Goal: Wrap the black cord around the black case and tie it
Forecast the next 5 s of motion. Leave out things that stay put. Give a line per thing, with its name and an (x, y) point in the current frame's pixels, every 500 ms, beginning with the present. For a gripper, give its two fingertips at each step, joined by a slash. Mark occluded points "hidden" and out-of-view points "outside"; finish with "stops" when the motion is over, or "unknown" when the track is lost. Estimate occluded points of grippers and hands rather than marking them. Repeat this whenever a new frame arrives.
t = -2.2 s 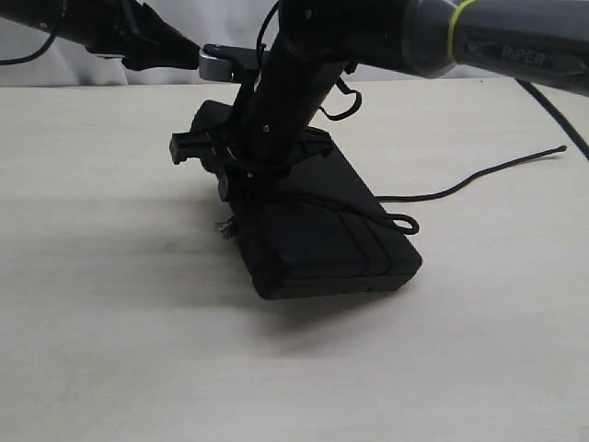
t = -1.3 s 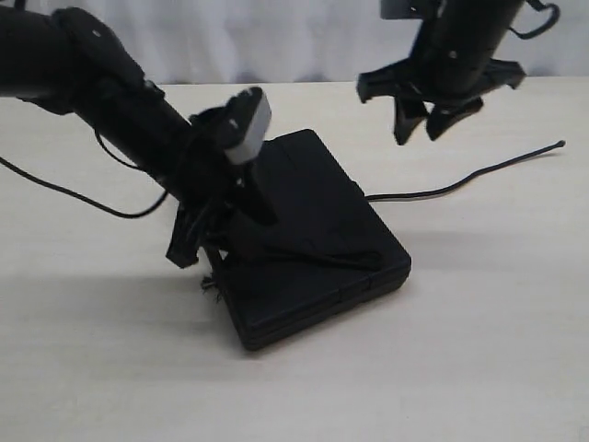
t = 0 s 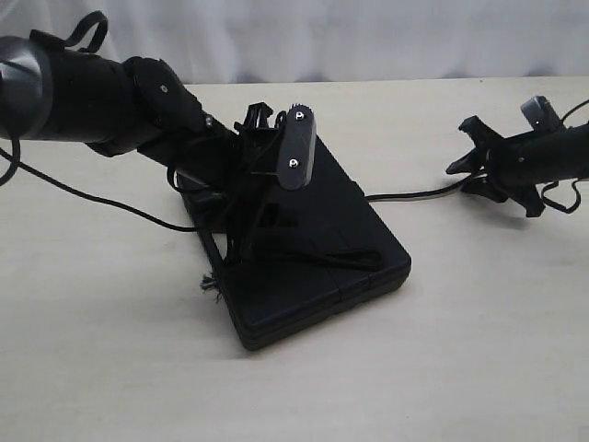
black cord: (373, 199) (370, 200) (368, 204) (362, 207) (350, 204) (336, 185) (319, 152) (304, 140) (293, 138) (283, 136) (281, 135)
robot's left gripper: (298, 182)/(294, 222) (298, 183)/(294, 223) (303, 215)/(294, 255) (303, 227)/(293, 267) (295, 245)/(293, 252) (293, 175)/(293, 176) (282, 159)/(283, 161) (235, 155)/(236, 156) (221, 149)/(223, 151) stops
robot's right gripper: (447, 171)/(463, 191) (407, 181)/(409, 183) (422, 181)/(425, 182) (379, 177)/(382, 176) (390, 184)/(393, 183) (399, 181)/(402, 180) (393, 168)/(396, 167) (365, 171)/(367, 170) (338, 181)/(339, 179) (362, 164)/(381, 149) (384, 142)/(409, 136)

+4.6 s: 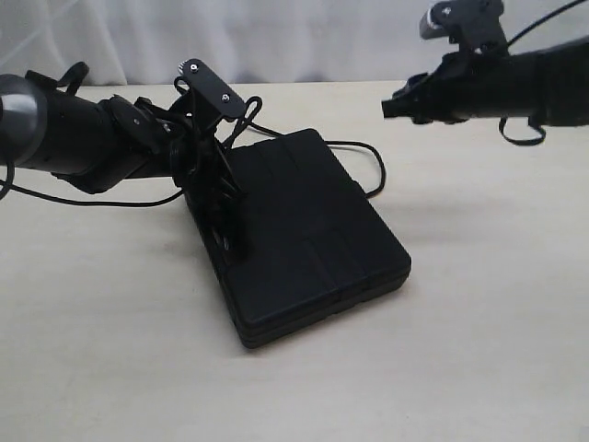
black case: (294, 238) (294, 238) (294, 238) (294, 238) (297, 237) (299, 237) (302, 237) (303, 234) (304, 232) stops
black cord: (281, 135) (281, 135) (281, 135) (288, 125) (292, 132) (295, 145) (298, 157) (299, 152) (299, 144) (301, 138) (313, 143)
robot's left gripper: (222, 149)/(223, 151) (222, 149)/(224, 150) (223, 149)/(224, 150) (224, 150)/(225, 151) (253, 152)/(254, 154) (253, 145)/(254, 147) (249, 134)/(250, 136) (242, 121)/(244, 123) (239, 117)/(240, 118) (233, 108)/(234, 109) (283, 129)/(284, 131)
robot's right gripper: (391, 108)/(419, 101) (372, 145)/(395, 140) (362, 159)/(383, 150) (367, 156)/(370, 155) (417, 152)/(421, 150) (436, 184)/(440, 182) (410, 178)/(413, 176) (409, 178)/(412, 175) (422, 170)/(425, 167) (406, 168)/(410, 165) (405, 163)/(408, 160)

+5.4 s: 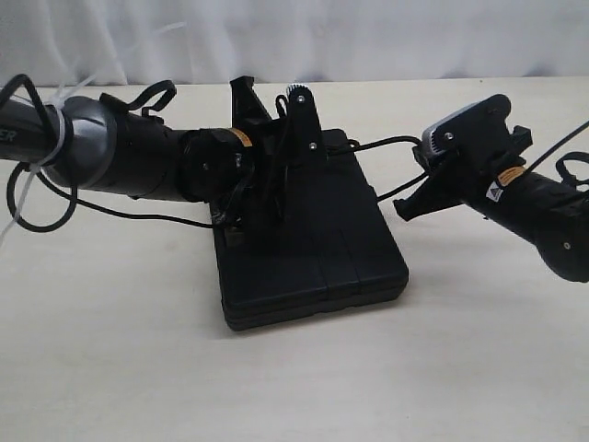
black cord: (331, 150) (324, 172) (318, 178) (313, 180) (313, 180) (313, 180) (311, 175) (306, 171) (300, 174) (302, 179) (301, 179)
robot's left gripper: (298, 146)/(298, 148) (317, 178)/(318, 180) (308, 105)/(326, 158) (200, 112)/(203, 148) (221, 132)/(219, 166) (232, 151)/(228, 185) (236, 162)/(236, 162) (241, 118)/(241, 118) (239, 83)/(239, 83) (244, 94)/(244, 94) (244, 94)/(244, 94)
robot's right gripper: (417, 152)/(421, 150) (387, 180)/(390, 177) (386, 185)/(389, 182) (386, 184)/(389, 181) (386, 184)/(389, 181) (385, 183)/(388, 180) (385, 182)/(388, 179) (384, 181)/(387, 178) (371, 195)/(374, 191) (357, 209)/(382, 176) (359, 194)/(362, 191)

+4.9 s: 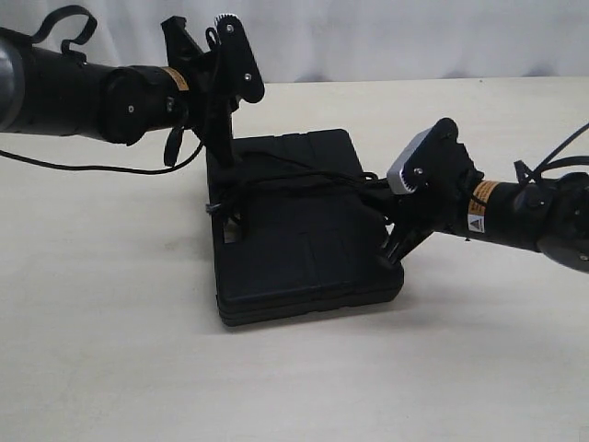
black cord: (302, 179) (299, 181) (299, 181) (298, 182) (297, 183) (296, 183) (296, 180) (296, 172) (309, 183) (317, 195) (318, 196)
robot's left gripper: (244, 94)/(244, 94) (245, 116)/(245, 117) (237, 119)/(240, 148) (250, 125)/(249, 156) (218, 125)/(214, 157) (198, 129)/(198, 160) (206, 146)/(206, 146) (210, 101)/(210, 102) (243, 76)/(244, 77) (285, 69)/(285, 70) (287, 70)/(287, 71)
robot's right gripper: (361, 193)/(364, 190) (328, 202)/(330, 198) (330, 197)/(332, 194) (323, 201)/(325, 197) (322, 201)/(324, 198) (322, 201)/(324, 198) (322, 202)/(324, 197) (340, 193)/(362, 163) (340, 144)/(370, 122) (312, 128)/(343, 112) (311, 145)/(328, 136)

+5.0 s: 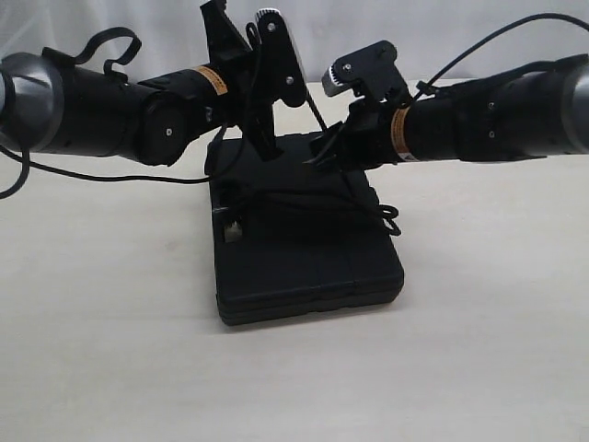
black cord: (318, 196) (327, 193) (329, 195) (337, 194) (345, 192) (365, 177) (374, 172) (375, 175) (377, 175) (359, 178) (359, 178)
robot's left gripper: (287, 70)/(287, 71) (283, 69)/(290, 92) (276, 84)/(284, 134) (320, 145)/(314, 195) (320, 187)/(320, 189) (287, 173)/(286, 175) (286, 195)/(285, 197) (284, 190)/(283, 192) (287, 183)/(287, 185) (291, 134)/(286, 159) (285, 71)/(291, 99)
robot's right gripper: (311, 146)/(326, 139) (348, 137)/(351, 135) (352, 115)/(355, 114) (333, 75)/(336, 73) (366, 58)/(369, 57) (453, 85)/(456, 85) (483, 101)/(486, 102) (491, 108)/(493, 109) (495, 128)/(499, 129) (511, 114)/(549, 122) (459, 141)/(462, 141)

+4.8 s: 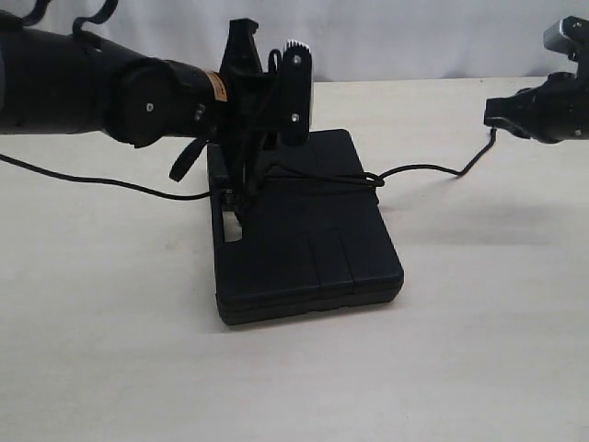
black case: (302, 227) (302, 227) (264, 238) (264, 238) (264, 238) (258, 200) (257, 191) (257, 191) (258, 190) (262, 190) (266, 190)
black cord: (359, 178) (359, 178) (324, 181) (324, 179) (324, 179) (330, 163) (331, 159) (331, 159) (331, 158) (329, 153) (327, 149)
robot's left gripper: (289, 102)/(289, 129) (258, 64)/(259, 66) (232, 77)/(233, 78) (271, 262)/(271, 262) (283, 331)/(283, 331) (251, 278)/(251, 279) (245, 226)/(245, 226) (112, 166)/(112, 166) (183, 196)/(183, 197) (182, 226)/(182, 226) (182, 189)/(182, 189)
robot's right gripper: (486, 117)/(489, 117) (404, 184)/(406, 184) (338, 207)/(340, 207) (392, 166)/(395, 166) (394, 187)/(397, 186) (396, 186)/(399, 186) (389, 213)/(392, 212) (352, 216)/(354, 215) (343, 209)/(345, 209) (342, 191)/(344, 191) (395, 150)/(397, 150)

